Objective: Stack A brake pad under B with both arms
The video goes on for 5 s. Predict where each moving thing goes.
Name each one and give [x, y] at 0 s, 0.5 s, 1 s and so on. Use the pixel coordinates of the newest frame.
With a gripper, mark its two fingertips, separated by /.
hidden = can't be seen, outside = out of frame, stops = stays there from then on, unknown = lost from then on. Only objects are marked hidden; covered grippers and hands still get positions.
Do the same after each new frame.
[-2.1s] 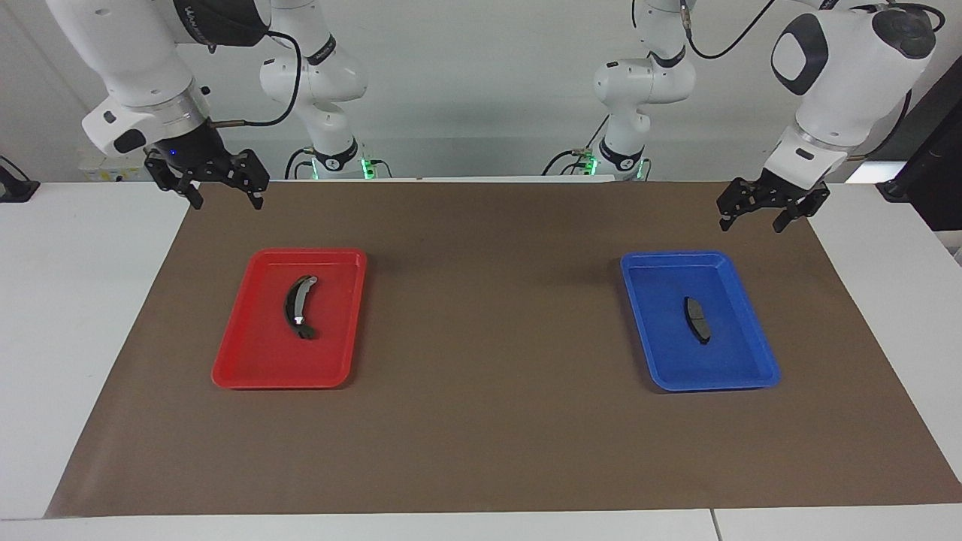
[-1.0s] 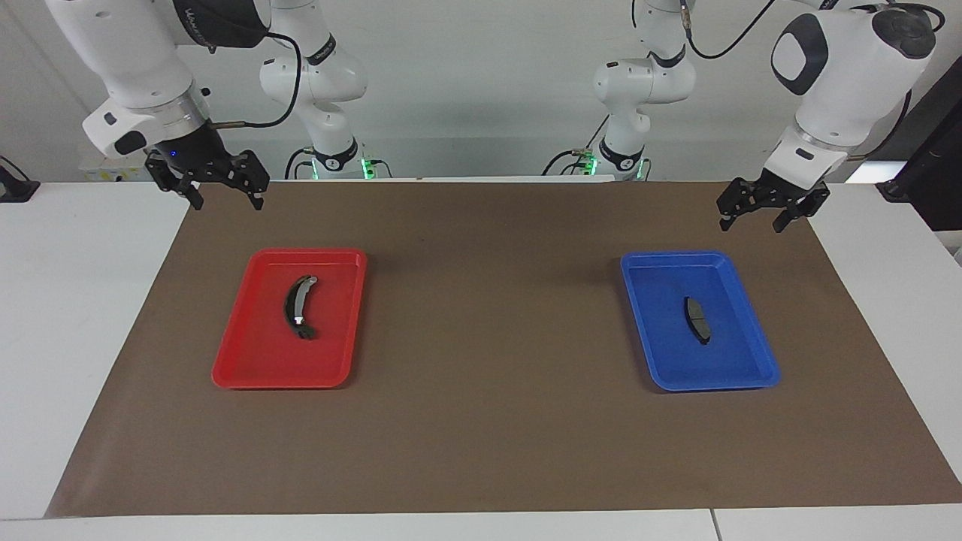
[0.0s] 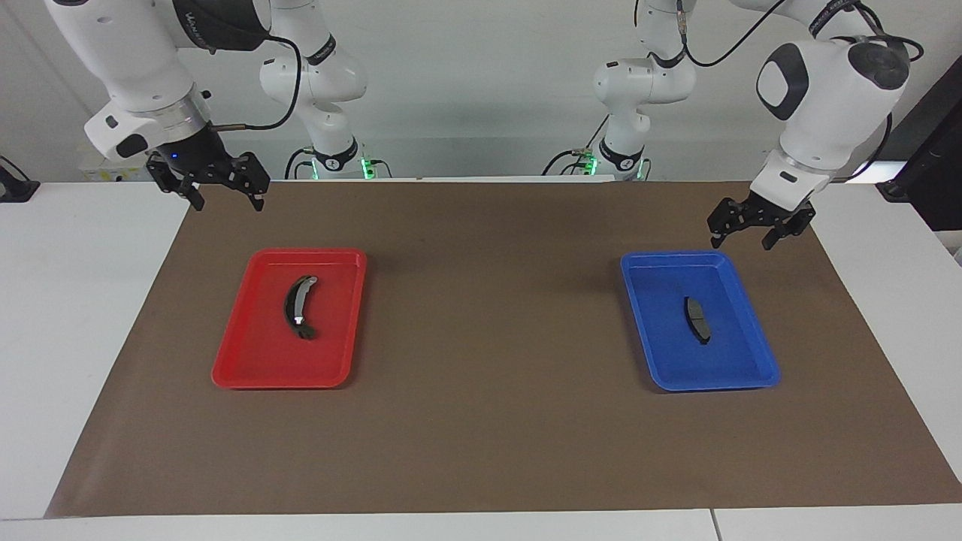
flat dark brake pad: [697, 319] [697, 319] [697, 319] [697, 319] [697, 318] [684, 312] [567, 297] [518, 301] [508, 310] stops
curved grey brake shoe: [301, 307] [301, 307] [301, 307] [301, 307] [301, 307] [301, 307] [299, 308] [295, 311] [300, 309] [336, 305] [419, 299]
robot's left gripper: [721, 242]/[768, 243] [700, 297]/[743, 298] [690, 321]/[729, 320] [685, 326]/[723, 325] [697, 323]/[713, 322] [679, 315]/[697, 316] [560, 299]/[577, 300] [502, 308]/[518, 308] [500, 314]/[519, 314] [542, 308]/[583, 306] [660, 276]/[707, 280]
robot's right gripper: [201, 206]/[256, 207] [201, 206]/[256, 207] [232, 254]/[281, 254] [266, 303]/[308, 300] [273, 310]/[314, 306] [279, 309]/[315, 305] [284, 316]/[303, 315] [280, 316]/[300, 316] [287, 315]/[306, 314] [308, 308]/[328, 308] [409, 295]/[428, 297]

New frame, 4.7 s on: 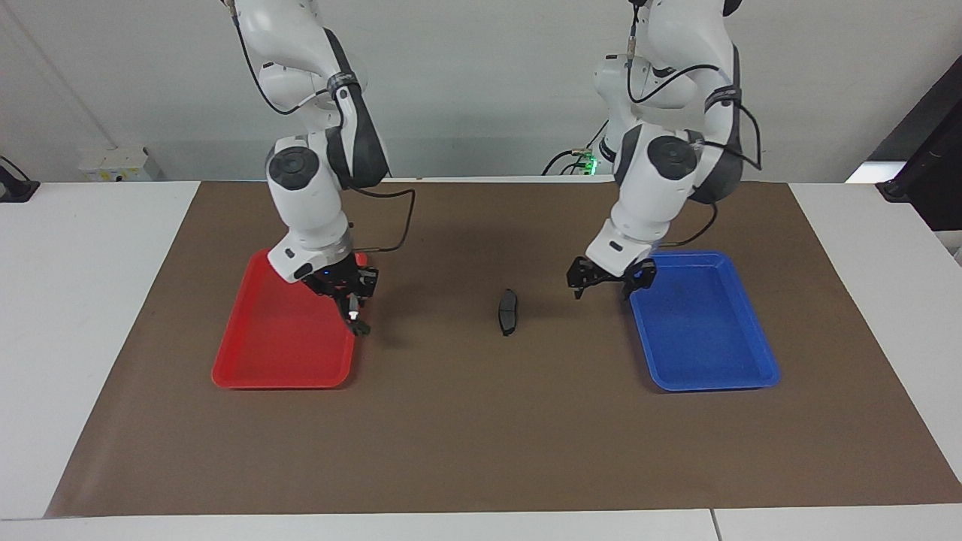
curved grey brake shoe: [350, 304] [451, 298] [482, 302] [501, 305] [503, 305] stops
robot's left gripper: [582, 295]/[625, 295] [689, 264]/[736, 270] [731, 221]/[781, 228] [741, 202]/[792, 208] stops
robot's right gripper: [341, 304]/[361, 305] [441, 297]/[460, 299] [484, 304]/[503, 306] [483, 307]/[501, 309] [483, 308]/[502, 309] [488, 308]/[506, 309] [488, 311]/[506, 311] [488, 311]/[508, 311] [474, 301]/[514, 302] [367, 300]/[415, 305] [262, 267]/[316, 274]

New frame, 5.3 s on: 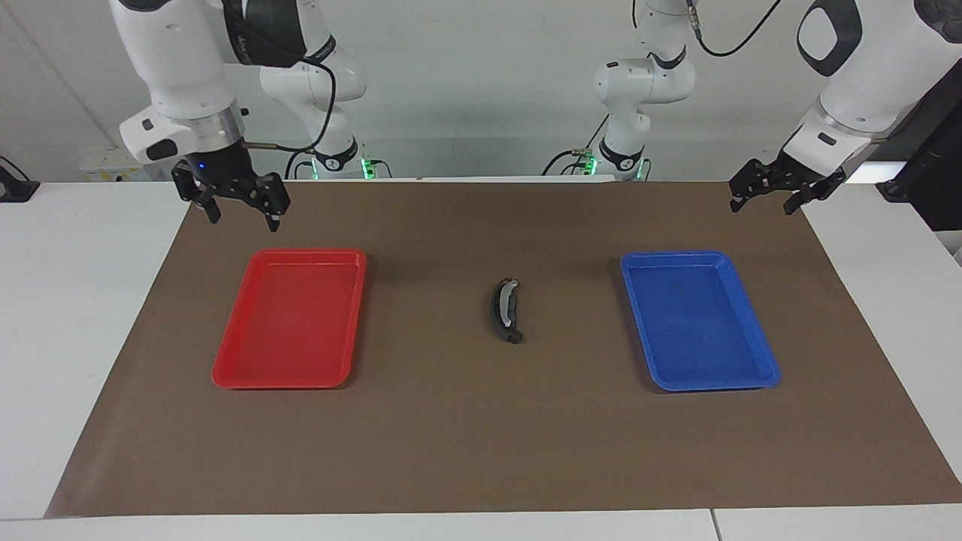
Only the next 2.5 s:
robot's right gripper: [216, 219]/[271, 227] [199, 200]/[255, 208] [199, 201]/[252, 208] [199, 196]/[253, 202] stops

